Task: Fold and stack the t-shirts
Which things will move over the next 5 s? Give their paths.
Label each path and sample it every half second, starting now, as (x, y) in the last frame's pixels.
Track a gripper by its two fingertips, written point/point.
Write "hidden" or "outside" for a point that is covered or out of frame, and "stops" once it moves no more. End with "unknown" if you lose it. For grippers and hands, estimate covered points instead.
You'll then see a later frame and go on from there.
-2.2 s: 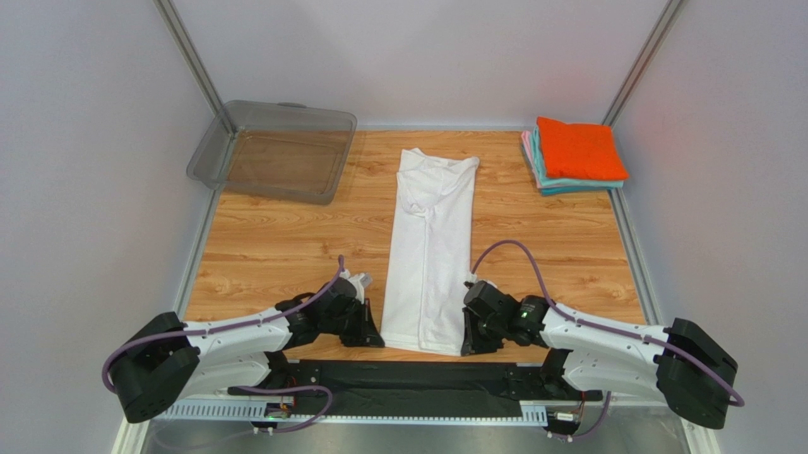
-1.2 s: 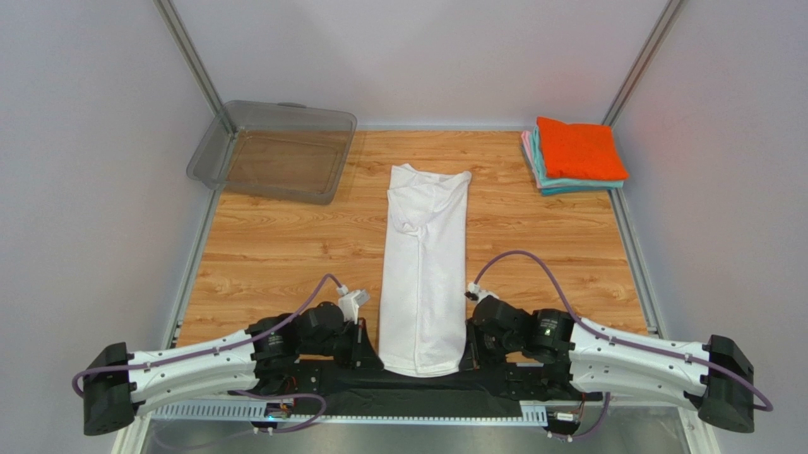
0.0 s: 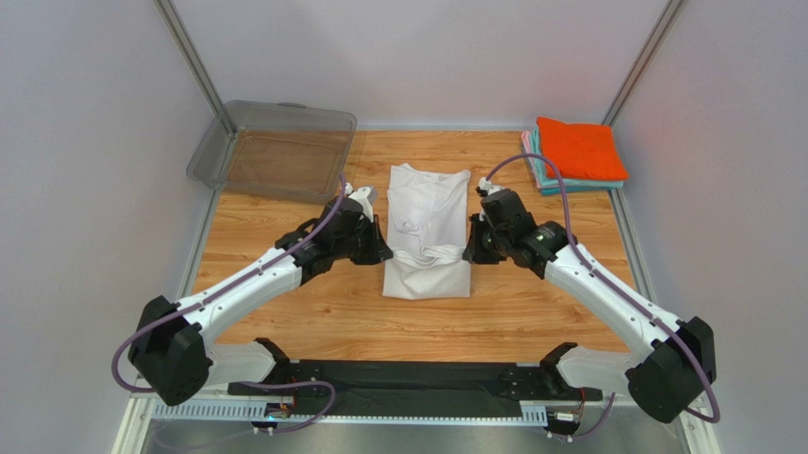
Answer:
white t-shirt: (428, 233) (428, 233) (428, 232) (428, 232) (428, 232) (427, 233) (427, 233) (424, 246) (424, 264) (425, 276) (425, 276)
robot's left gripper: (391, 254)/(391, 254) (398, 239)/(398, 239) (397, 236)/(397, 236) (391, 238)/(400, 237) (383, 234)/(409, 231) (397, 279)/(421, 275) (394, 290)/(417, 285) (392, 305)/(413, 301) (371, 336)/(396, 334) (360, 336)/(386, 334) (371, 346)/(397, 344)
robot's right gripper: (466, 255)/(466, 255) (463, 245)/(463, 245) (462, 240)/(462, 240) (459, 239)/(463, 239) (445, 229)/(475, 233) (430, 271)/(457, 275) (430, 284)/(456, 290) (431, 297)/(456, 302) (442, 331)/(469, 334) (451, 320)/(478, 319) (463, 333)/(491, 336)

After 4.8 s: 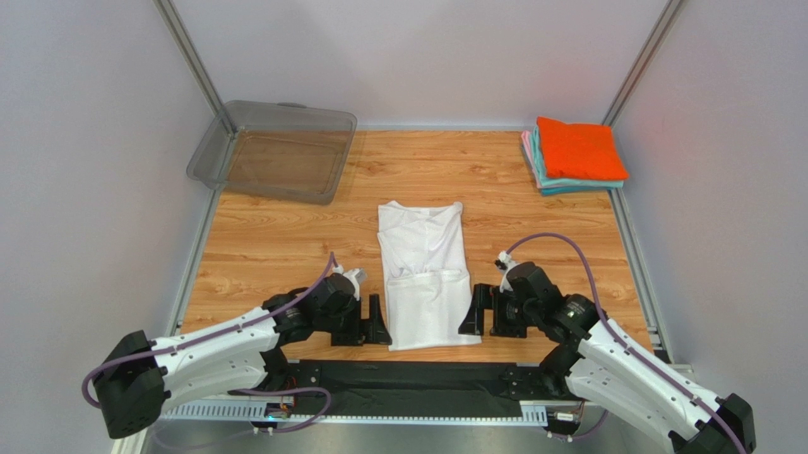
white t-shirt: (425, 276) (425, 276) (425, 276) (425, 276) (425, 276) (425, 276) (425, 276) (424, 292) (424, 295) (425, 289) (427, 277)
robot's left gripper: (363, 343)/(391, 340) (388, 353)/(398, 353) (391, 348)/(395, 348) (392, 347)/(392, 347) (390, 346)/(390, 346) (389, 345)/(389, 345) (388, 345)/(388, 345) (383, 331)/(383, 331) (373, 310)/(373, 310) (378, 279)/(378, 279) (380, 259)/(380, 259)
robot's right gripper: (460, 331)/(489, 332) (466, 339)/(491, 343) (466, 342)/(488, 346) (470, 347)/(482, 349) (473, 346)/(473, 346) (474, 341)/(479, 342) (472, 342)/(472, 342) (464, 345)/(464, 345) (471, 331)/(471, 331) (479, 306)/(479, 306) (477, 274)/(477, 274)

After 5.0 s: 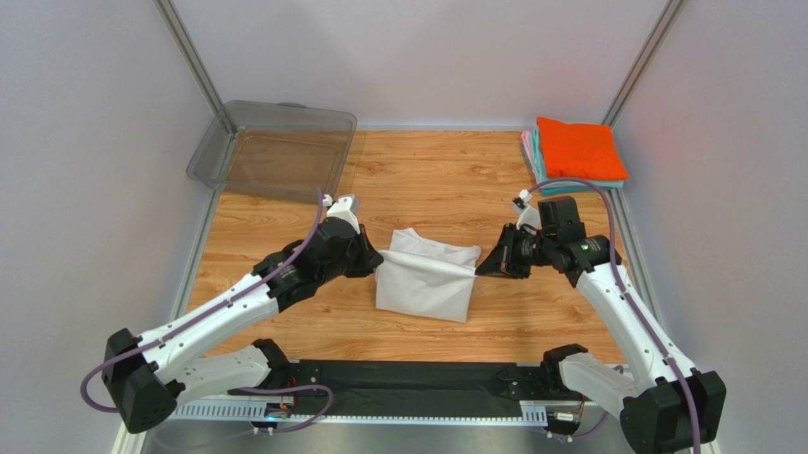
white t-shirt: (427, 276) (428, 270) (430, 265) (433, 261) stops
robot's left gripper: (382, 257)/(382, 257) (392, 239)/(392, 239) (400, 227)/(400, 227) (406, 226)/(406, 226) (391, 226)/(421, 222) (406, 223)/(433, 219) (411, 229)/(438, 224) (411, 234)/(436, 228) (388, 202)/(417, 200) (321, 265)/(351, 260) (308, 281)/(338, 272)
robot's right gripper: (477, 271)/(477, 271) (477, 249)/(477, 249) (483, 245)/(483, 245) (483, 239)/(483, 239) (472, 220)/(497, 237) (450, 232)/(473, 245) (448, 228)/(471, 243) (451, 227)/(473, 241) (481, 186)/(511, 191) (507, 249)/(539, 260) (480, 263)/(511, 275)

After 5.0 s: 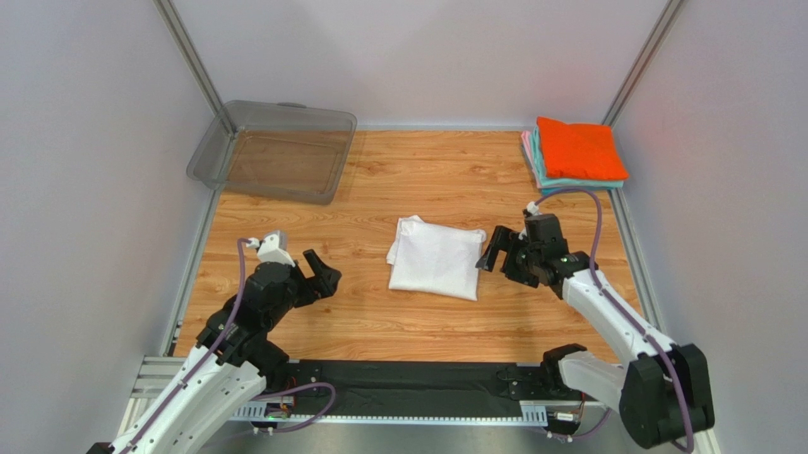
white t-shirt: (436, 259) (435, 257) (428, 251) (445, 236) (496, 203) (546, 153) (563, 128) (574, 137) (573, 142) stops
robot's left gripper: (308, 281)/(338, 272) (305, 284)/(334, 273) (303, 286)/(332, 274) (298, 289)/(328, 276) (292, 292)/(322, 277) (286, 296)/(317, 281) (285, 298)/(316, 282) (284, 300)/(316, 284) (280, 301)/(313, 284) (279, 291)/(312, 275) (278, 278)/(310, 262)
robot's right gripper: (478, 264)/(508, 275) (463, 259)/(489, 265) (456, 252)/(468, 253) (471, 233)/(471, 233) (529, 183)/(529, 183) (565, 129)/(565, 129) (584, 105)/(584, 105) (604, 123)/(604, 123) (606, 135)/(620, 135) (595, 129)/(632, 135) (584, 144)/(619, 164)

